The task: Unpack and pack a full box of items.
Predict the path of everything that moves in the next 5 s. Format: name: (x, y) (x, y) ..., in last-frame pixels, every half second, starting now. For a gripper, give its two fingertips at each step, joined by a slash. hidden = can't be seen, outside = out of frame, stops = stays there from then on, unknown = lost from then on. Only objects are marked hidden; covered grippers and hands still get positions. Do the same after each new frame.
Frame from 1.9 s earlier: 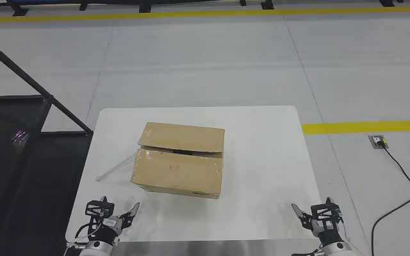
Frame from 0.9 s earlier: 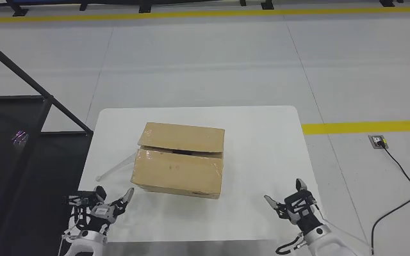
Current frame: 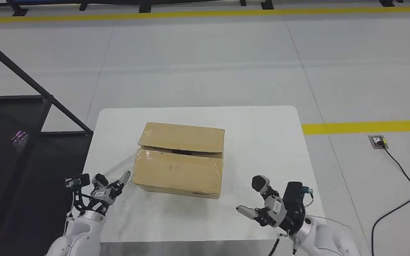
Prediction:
cardboard box: (180, 161) (181, 161) (183, 162) (183, 162) (183, 163) (183, 168) (183, 170) (183, 169) (183, 167) (184, 165) (184, 163)
robot's left gripper: (99, 177)/(130, 172) (110, 176)/(142, 174) (90, 180)/(118, 174) (82, 186)/(108, 178) (82, 186)/(108, 178) (100, 185)/(128, 190) (117, 193)/(147, 206) stops
robot's right gripper: (237, 212)/(255, 177) (234, 216)/(247, 181) (228, 191)/(230, 166) (228, 166)/(232, 149) (232, 175)/(225, 156) (222, 238)/(217, 203) (231, 202)/(218, 173) (222, 204)/(211, 179) (207, 150)/(208, 162) (210, 115)/(214, 125) (206, 102)/(217, 114)

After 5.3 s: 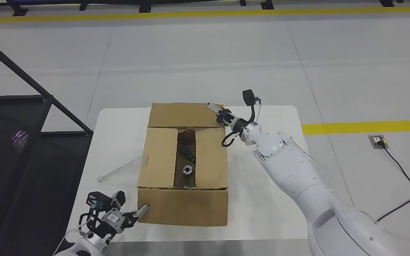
robot's left gripper: (120, 193)/(149, 207) (119, 190)/(148, 203) (109, 186)/(139, 199) (103, 189)/(132, 201) (111, 191)/(141, 207) (118, 178)/(153, 193) (96, 172)/(132, 174) (82, 181)/(116, 177) (75, 179)/(110, 175) (93, 170)/(127, 187) (162, 161)/(189, 176)
robot's right gripper: (208, 103)/(221, 115) (208, 105)/(219, 116) (169, 134)/(189, 137) (161, 146)/(183, 155) (155, 141)/(169, 154) (140, 137)/(153, 147) (135, 142)/(147, 146) (153, 148)/(160, 139) (154, 149)/(160, 140) (171, 164)/(173, 139) (227, 191)/(222, 157)

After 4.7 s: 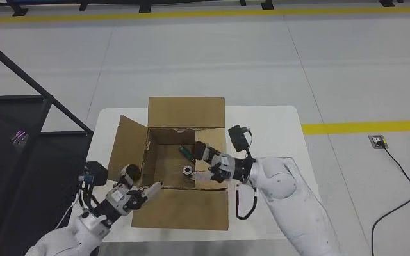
robot's left gripper: (134, 167)/(162, 186) (162, 161)/(188, 176) (176, 161)/(198, 166) (192, 162)/(213, 161) (199, 161)/(214, 160) (203, 155)/(213, 157) (226, 149)/(243, 152) (237, 153)/(261, 154) (227, 135)/(247, 137) (132, 140)/(133, 143) (111, 166)/(106, 169)
robot's right gripper: (193, 178)/(193, 146) (227, 190)/(222, 157) (231, 190)/(226, 156) (248, 199)/(241, 164) (250, 199)/(243, 163) (259, 201)/(251, 161) (294, 209)/(284, 166) (306, 210)/(295, 172) (303, 209)/(292, 169) (199, 187)/(222, 148) (172, 166)/(200, 144)

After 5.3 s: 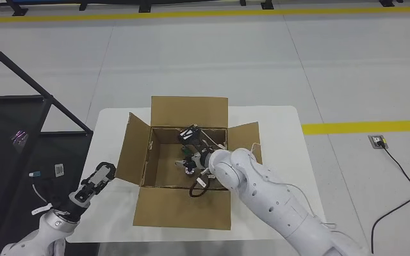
metal socket: (190, 170) hidden hidden hidden hidden hidden hidden hidden hidden (288, 164) (288, 164)
robot's left gripper: (111, 165)/(106, 169) (110, 167)/(106, 167) (109, 167)/(105, 166) (111, 167)/(108, 167) (114, 168)/(112, 168) (117, 168)/(116, 168) (119, 168)/(119, 167) (120, 166)/(118, 163) (119, 164)/(118, 160) (118, 165)/(117, 161) (116, 166)/(115, 163)
robot's right gripper: (174, 165)/(202, 145) (177, 178)/(204, 154) (175, 184)/(201, 162) (185, 174)/(190, 170) (178, 152)/(183, 149) (203, 146)/(210, 143) (284, 149)/(292, 149) (284, 157)/(291, 158) (283, 165)/(290, 166) (275, 147)/(309, 153) (199, 146)/(238, 120)

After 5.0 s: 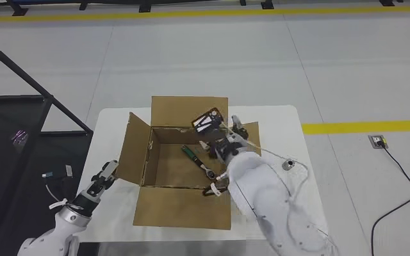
robot's left gripper: (116, 166)/(115, 163) (100, 170)/(96, 168) (102, 172)/(98, 170) (101, 174)/(98, 171) (101, 174)/(98, 171) (107, 176)/(116, 181) (102, 171)/(121, 174) (116, 165)/(129, 166) (124, 167)/(124, 167) (119, 173)/(120, 173) (119, 180)/(119, 180)
robot's right gripper: (199, 146)/(238, 120) (183, 165)/(207, 141) (186, 171)/(203, 156) (191, 169)/(202, 160) (191, 168)/(203, 160) (181, 171)/(206, 152) (179, 168)/(205, 149) (180, 168)/(206, 149) (182, 172)/(206, 151) (183, 179)/(206, 155) (180, 182)/(204, 158)

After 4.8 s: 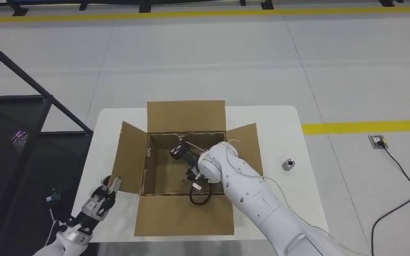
cardboard box: (186, 168) (185, 171) (181, 176) (182, 177) (185, 178) (186, 179) (185, 180) (181, 179) stops
green-handled ratchet wrench: (198, 166) (197, 170) (195, 175) (195, 176) (197, 176) (198, 177) (196, 175) (183, 168) (180, 165) (190, 161) (212, 150)
robot's left gripper: (119, 177)/(119, 177) (115, 184)/(116, 184) (109, 185)/(110, 185) (113, 185)/(113, 186) (114, 186)/(114, 186) (115, 187)/(116, 187) (114, 187)/(114, 187) (110, 181)/(110, 181) (104, 178)/(105, 178) (109, 180)/(109, 181) (90, 178)/(100, 187)
robot's right gripper: (182, 183)/(204, 158) (180, 182)/(203, 158) (180, 185)/(203, 161) (187, 181)/(199, 170) (193, 180)/(199, 174) (193, 183)/(202, 175) (198, 179)/(198, 179) (177, 169)/(177, 168) (167, 167)/(168, 166) (186, 170)/(187, 169) (210, 156)/(212, 155)

